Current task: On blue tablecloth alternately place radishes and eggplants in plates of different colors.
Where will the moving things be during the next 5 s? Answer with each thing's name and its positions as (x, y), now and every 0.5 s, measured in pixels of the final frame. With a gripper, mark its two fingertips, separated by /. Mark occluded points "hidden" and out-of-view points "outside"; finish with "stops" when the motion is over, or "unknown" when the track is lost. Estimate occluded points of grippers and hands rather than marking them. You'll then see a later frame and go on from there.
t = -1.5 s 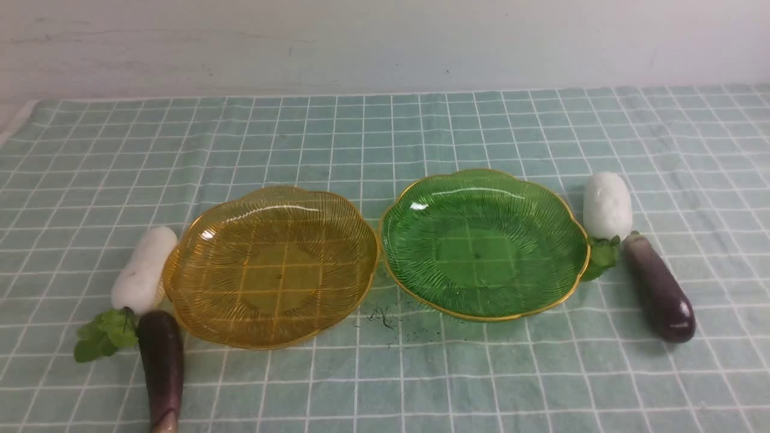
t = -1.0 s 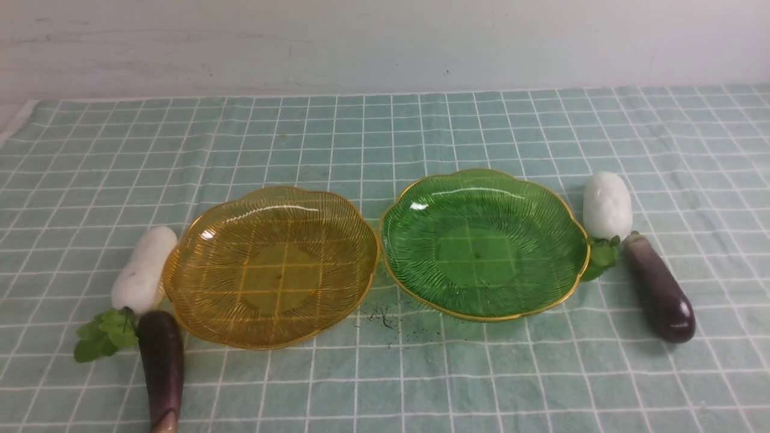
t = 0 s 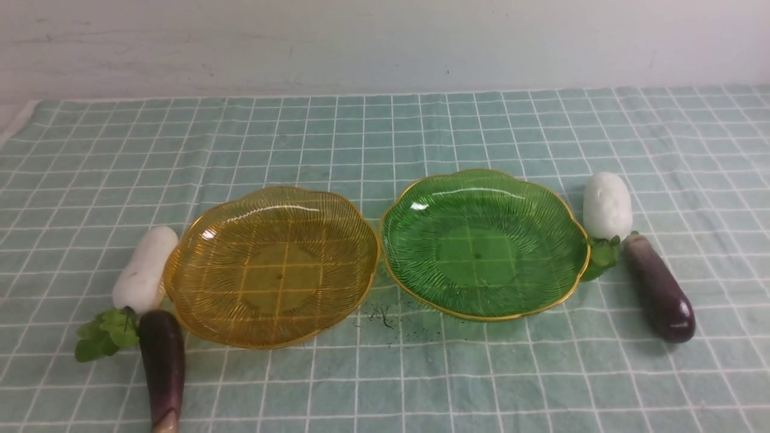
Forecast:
purple eggplant with pale stem: (162, 369) (162, 369) (162, 369) (162, 369) (164, 395) (158, 255) (212, 258) (244, 265) (237, 266) (225, 265) (224, 256)
purple eggplant with green stem: (661, 289) (661, 289) (661, 289) (661, 289) (661, 289) (671, 290) (506, 225) (362, 234) (289, 267) (278, 275) (281, 261)
amber translucent plate: (272, 267) (272, 267) (272, 267) (272, 267) (272, 267) (272, 267) (272, 267) (272, 267) (272, 267) (272, 267) (270, 247)
robot's left gripper: outside (134, 382)/(134, 382) (139, 381)/(152, 380) (136, 399)/(198, 393) outside (156, 290)/(184, 287) (206, 272)/(241, 271) (132, 258)/(135, 259) (90, 250)/(92, 250) (109, 222)/(153, 221) (132, 255)/(179, 249)
robot's right gripper: outside outside outside (768, 265)/outside (672, 273)/(724, 279) (657, 309)/(695, 314) (501, 218)/(533, 225) (304, 251)/(339, 254) (349, 201)/(387, 194) (391, 112)/(415, 107) (392, 113)/(416, 108)

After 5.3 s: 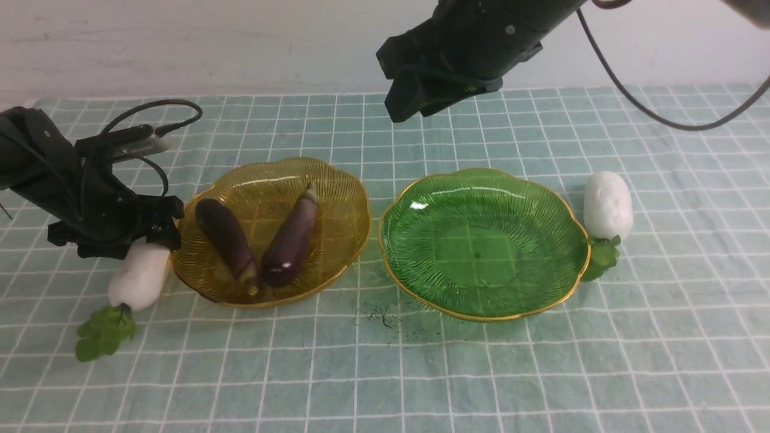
purple eggplant with pale stem: (227, 243) (225, 255) (225, 274) stops
purple eggplant with green stem: (290, 239) (312, 260) (309, 272) (320, 273) stops
white radish with green leaves: (128, 290) (115, 289) (115, 310) (122, 309) (130, 310) (137, 310) (134, 299) (159, 263) (350, 214) (460, 246) (466, 255)
white radish with green leaves: (605, 221) (605, 221) (605, 221) (605, 221) (605, 221) (605, 221) (605, 221) (605, 221) (605, 221) (606, 201) (608, 150)
amber translucent plate: (269, 232) (272, 251) (273, 269) stops
robot's left gripper: (138, 253)/(176, 245) (133, 250)/(172, 243) (134, 271)/(173, 266) (132, 269)/(177, 263) (111, 258)/(157, 250) (126, 266)/(171, 254) (133, 271)/(166, 262) (115, 192)/(150, 184) (377, 155)/(410, 151) (454, 198)/(485, 192) (428, 190)/(464, 184)
robot's right gripper: (393, 112)/(417, 108) (393, 112)/(417, 108) (393, 112)/(417, 108) (393, 112)/(417, 108) (398, 112)/(422, 107) (398, 112)/(422, 107) (398, 112)/(422, 107) (441, 88)/(465, 79) (649, 15)/(674, 15) (611, 126)/(655, 134) (587, 198)/(631, 205)

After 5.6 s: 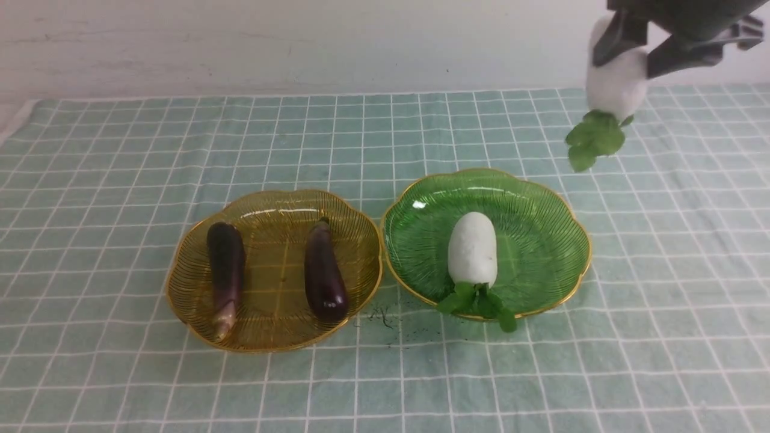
white radish with green leaves: (610, 89) (529, 244) (516, 253) stops
robot's left gripper: outside (231, 202)/(231, 202) (183, 272)/(183, 272) (178, 259)/(178, 259) (167, 270)/(167, 270) (55, 366)/(55, 366) (48, 385)/(48, 385) outside outside stops
robot's right gripper: (597, 65)/(638, 75) (513, 225)/(552, 227) (553, 94)/(600, 95) outside outside outside outside outside outside outside outside

